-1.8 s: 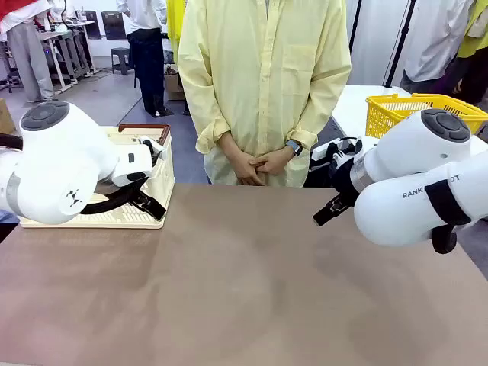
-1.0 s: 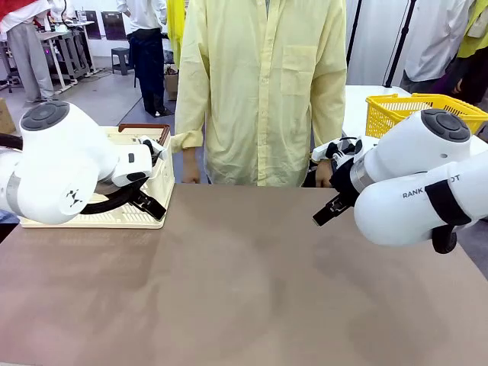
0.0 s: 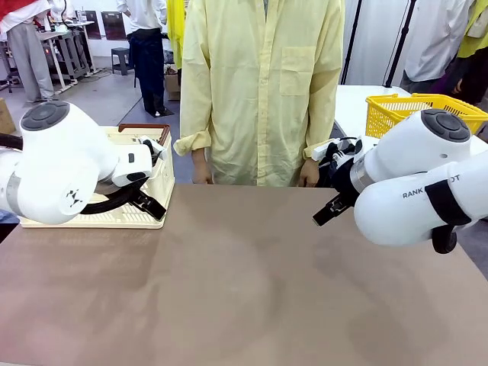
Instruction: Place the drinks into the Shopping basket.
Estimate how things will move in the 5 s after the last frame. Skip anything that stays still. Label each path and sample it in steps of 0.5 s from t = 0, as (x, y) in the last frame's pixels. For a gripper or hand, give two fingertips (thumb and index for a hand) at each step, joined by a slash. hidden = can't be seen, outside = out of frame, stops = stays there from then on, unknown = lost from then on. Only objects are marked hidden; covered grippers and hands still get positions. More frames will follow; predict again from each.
blue Pocari Sweat can: hidden hidden hidden hidden hidden hidden (357, 124) (295, 168) (232, 213) (214, 259) (227, 268)
hand on the left: (211, 182)/(206, 192) (215, 181)/(210, 191) (224, 184)/(220, 195) (234, 184)/(230, 195) (249, 175)/(246, 185) (265, 165)/(263, 175) (268, 168)/(262, 177) (253, 191)/(238, 199) (239, 214)/(214, 221) (228, 253)/(201, 272) (242, 259)/(212, 284)
hand on the right: (300, 185)/(307, 188) (297, 185)/(303, 188) (366, 134)/(374, 134) (417, 92)/(428, 91) (403, 89)/(416, 90) (390, 86)/(404, 89) (372, 100)/(387, 105) (350, 140)/(360, 146) (327, 180)/(333, 187) (310, 187)/(316, 195) (304, 186)/(310, 192)
robot's left gripper: (161, 219)/(136, 202) (172, 240)/(151, 239) (47, 137)/(65, 172) outside outside stops
robot's right gripper: (341, 205)/(316, 221) (348, 245)/(321, 245) (436, 194)/(440, 158) outside outside stops

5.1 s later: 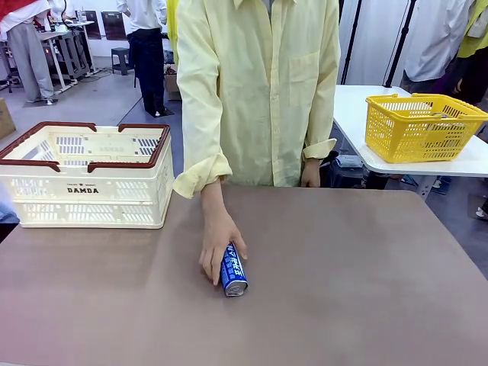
hand on the left: (246, 258)/(216, 284) (244, 247)/(212, 273) (239, 197)/(226, 210) (220, 180)/(215, 189) (192, 185)/(188, 195) (207, 186)/(203, 196) (209, 186)/(204, 196) (233, 187)/(228, 197) outside outside (306, 155)/(303, 165)
hand on the right: (303, 186)/(309, 191) (300, 185)/(307, 189) (295, 186)/(301, 191) (293, 186)/(299, 193) (294, 187)/(300, 194) (299, 186)/(306, 191) (316, 178)/(318, 185) (419, 104)/(432, 102) (422, 123)/(435, 122) (359, 129)/(373, 136) (296, 134)/(311, 150)
robot's left gripper: outside outside outside outside (125, 168)/(96, 191) (203, 232)/(168, 234) (203, 225)/(167, 228) (246, 231)/(206, 238) (244, 229)/(205, 236) (232, 228)/(196, 241) (245, 247)/(209, 259)

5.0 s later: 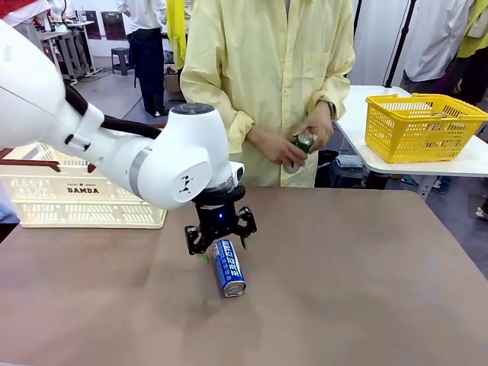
green and white can: (299, 152) (331, 213) (376, 269) (380, 271) stops
hand on the left: (306, 155)/(303, 165) (331, 196)/(339, 222) (373, 247)/(381, 282) (353, 247)/(356, 278) (262, 207)/(260, 225) (207, 184)/(202, 194) outside outside outside outside outside
hand on the right: (296, 134)/(311, 150) (316, 174)/(320, 180) (321, 174)/(324, 181) (318, 177)/(322, 184) (303, 182)/(309, 190) (295, 186)/(302, 193) (296, 186)/(302, 193) (297, 186)/(302, 193) (299, 187)/(306, 194) (307, 187)/(313, 194) (314, 187)/(320, 193)
robot's left gripper: (245, 247)/(209, 259) (245, 266)/(209, 275) (235, 234)/(197, 246) (130, 190)/(100, 216) (113, 191)/(87, 221) (211, 210)/(174, 230) (248, 234)/(208, 240) (250, 266)/(211, 267) (247, 286)/(209, 286) (247, 285)/(217, 286) (240, 287)/(223, 288)

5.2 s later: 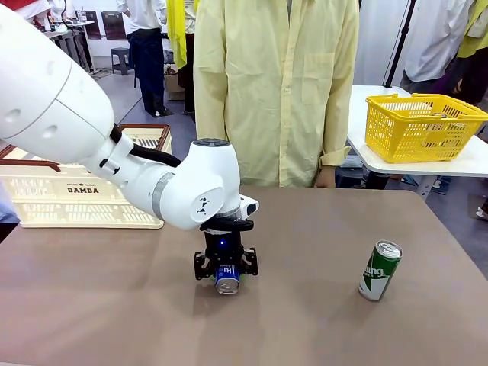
blue Pocari Sweat can: (226, 266) (228, 237) (189, 215) (156, 218) (141, 186) (103, 121) (108, 138) (111, 145) (110, 160) (111, 171) (114, 185)
blue Pocari Sweat can: (435, 133) (435, 133) (435, 133) (435, 133) (435, 133) (439, 122) (434, 88) (334, 126) (282, 126) (286, 112) (289, 104)
hand on the left: outside outside (232, 186)/(227, 197) (233, 186)/(228, 197) (235, 185)/(230, 197) (235, 185)/(231, 197) (239, 185)/(235, 196) (255, 175)/(253, 185) (273, 138)/(285, 151) (279, 109)/(293, 127) (282, 99)/(294, 123)
hand on the right: (316, 187)/(323, 193) (315, 186)/(321, 192) (320, 176)/(323, 183) (371, 136)/(376, 142) (434, 105)/(449, 105) (437, 108)/(451, 103) (435, 81)/(448, 70) (337, 107)/(348, 117) (293, 107)/(289, 124) (299, 102)/(287, 119) (300, 97)/(284, 110)
robot's left gripper: (238, 288)/(223, 289) (244, 264)/(230, 265) (191, 243)/(179, 241) (159, 253)/(154, 246) (160, 221)/(152, 216) (120, 143)/(108, 145) (119, 157)/(109, 157) (120, 166)/(109, 166) (117, 180)/(106, 179) (119, 190)/(108, 189) (125, 186)/(101, 183)

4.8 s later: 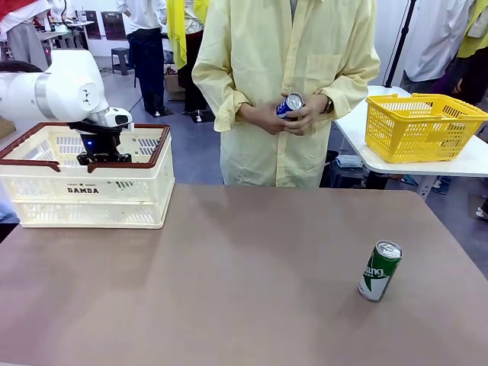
blue Pocari Sweat can: (111, 173) (119, 203) stops
blue Pocari Sweat can: (289, 107) (290, 100) (290, 103) (290, 103) (290, 103) (290, 104) (292, 116) (287, 128) (283, 144) (287, 197) (290, 225)
hand on the left: (283, 101)/(293, 124) (281, 95)/(295, 121) (282, 96)/(296, 125) (281, 96)/(295, 125) (281, 95)/(294, 125) (281, 98)/(292, 126) (289, 108)/(291, 135) (288, 118)/(289, 141) (286, 134)/(284, 156) (296, 189)/(277, 207) (302, 217)/(276, 235)
hand on the right: (300, 98)/(287, 114) (300, 95)/(279, 104) (301, 97)/(279, 108) (301, 97)/(278, 108) (301, 97)/(278, 108) (301, 98)/(278, 111) (307, 115)/(286, 128) (312, 168)/(311, 175) (314, 185)/(321, 191) stops
robot's left gripper: (123, 189)/(104, 187) (125, 174)/(96, 172) (101, 133)/(76, 139) outside outside outside stops
robot's right gripper: outside outside outside outside outside outside outside (484, 179)/(474, 145) (443, 206)/(413, 207) (441, 215)/(410, 219) (436, 242)/(394, 247)

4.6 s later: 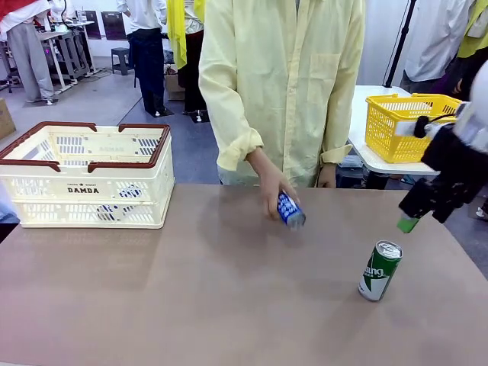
blue Pocari Sweat can: (288, 209) (291, 229) (294, 249) (296, 261) stops
hand on the left: (298, 202)/(276, 219) (303, 221)/(276, 239) (307, 239)/(276, 259) (310, 249)/(276, 271) (310, 247)/(277, 269) (310, 244)/(277, 266) (291, 217)/(266, 237) (238, 182)/(229, 194) (200, 184)/(196, 194) stops
hand on the right: (318, 186)/(324, 191) (317, 185)/(323, 190) (316, 185)/(323, 188) (315, 184)/(322, 187) (314, 184)/(321, 187) (314, 184)/(321, 187) (312, 185)/(319, 188) (302, 185)/(308, 191) (291, 185)/(297, 193) (290, 186)/(297, 194) (293, 186)/(300, 191)
robot's right gripper: (440, 220)/(405, 226) (446, 244)/(402, 245) outside outside outside/(483, 220) (443, 233)/(408, 222) outside outside (480, 232)/(443, 216) (413, 231)/(374, 233) (414, 239)/(372, 242)

